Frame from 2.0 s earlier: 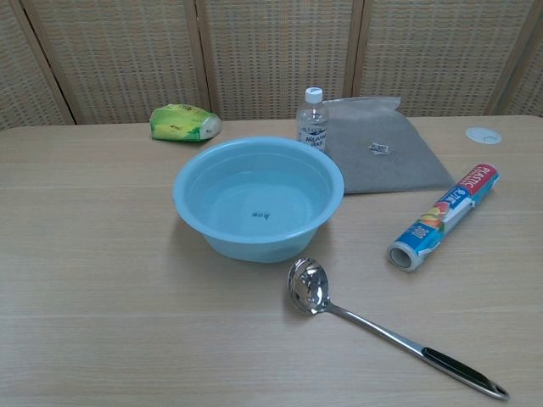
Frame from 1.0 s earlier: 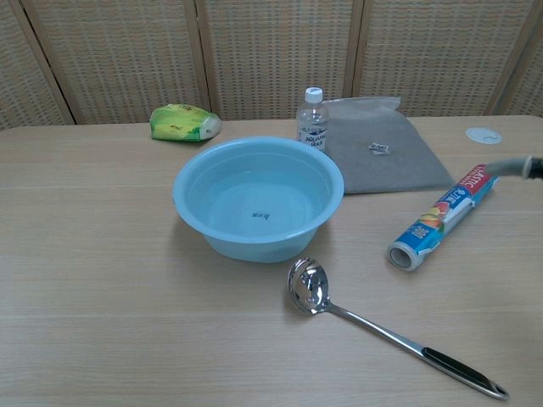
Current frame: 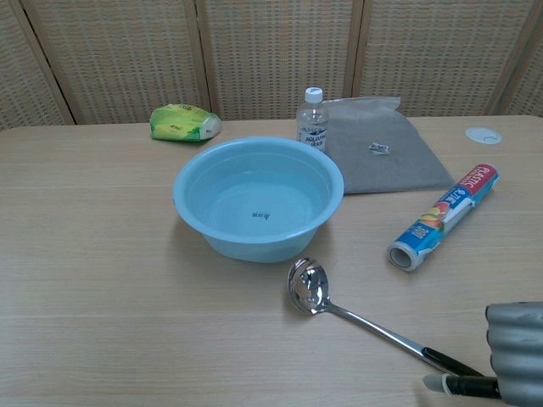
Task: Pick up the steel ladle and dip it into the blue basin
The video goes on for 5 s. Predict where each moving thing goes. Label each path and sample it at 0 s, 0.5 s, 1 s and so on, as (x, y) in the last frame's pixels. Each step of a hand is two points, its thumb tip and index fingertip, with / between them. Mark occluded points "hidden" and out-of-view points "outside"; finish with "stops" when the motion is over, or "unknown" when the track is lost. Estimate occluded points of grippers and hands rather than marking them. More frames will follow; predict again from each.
steel ladle: (387, 330) (388, 328) (385, 309) (382, 300) stops
five-fingered robot hand: (507, 358)/(425, 381) (528, 360)/(451, 376) (541, 332)/(476, 341) (538, 307)/(471, 305) (516, 266)/(461, 249) (486, 267)/(450, 235) (455, 291)/(429, 264) (442, 307)/(421, 281) (450, 309)/(428, 283) (438, 317)/(418, 293) (428, 315)/(411, 293)

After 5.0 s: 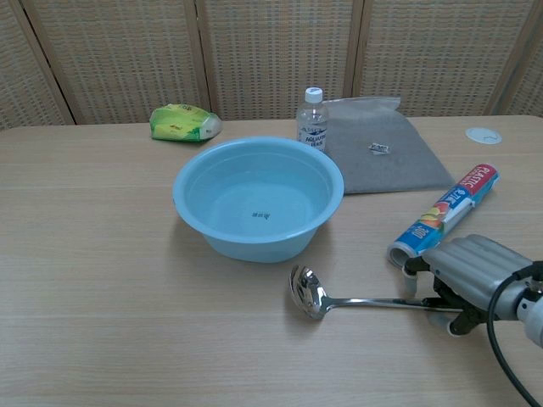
steel ladle: (382, 300) (382, 302) (384, 314) (399, 292) (467, 267) (462, 148) (389, 107) (321, 146) (318, 149) (321, 148) (305, 165)
five-fingered robot hand: (428, 315)/(411, 293) (429, 315)/(420, 299) (434, 314)/(425, 302) (465, 278)/(453, 266) (541, 242)/(526, 227) (541, 117)/(538, 103) (451, 72)/(443, 64) (366, 118)/(358, 110) (354, 121)/(346, 113) (348, 125)/(339, 119) (332, 146)/(322, 140)

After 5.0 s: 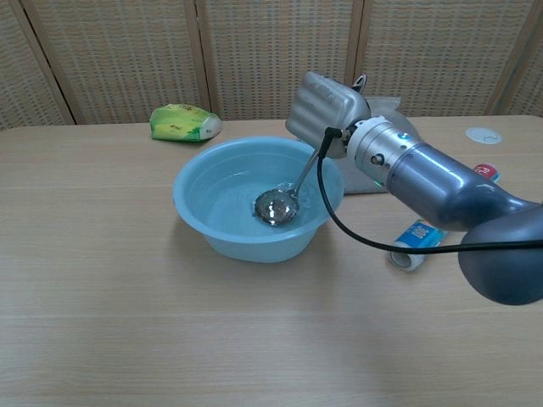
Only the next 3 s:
steel ladle: (305, 165) (298, 188) (306, 202) (326, 176) (323, 154) (320, 137) (321, 121)
five-fingered robot hand: (332, 146)/(322, 140) (326, 172)/(316, 166) (348, 183)/(341, 174) (368, 151)/(359, 143) (368, 124)/(361, 117) (367, 110)/(360, 103) (366, 94)/(360, 86)

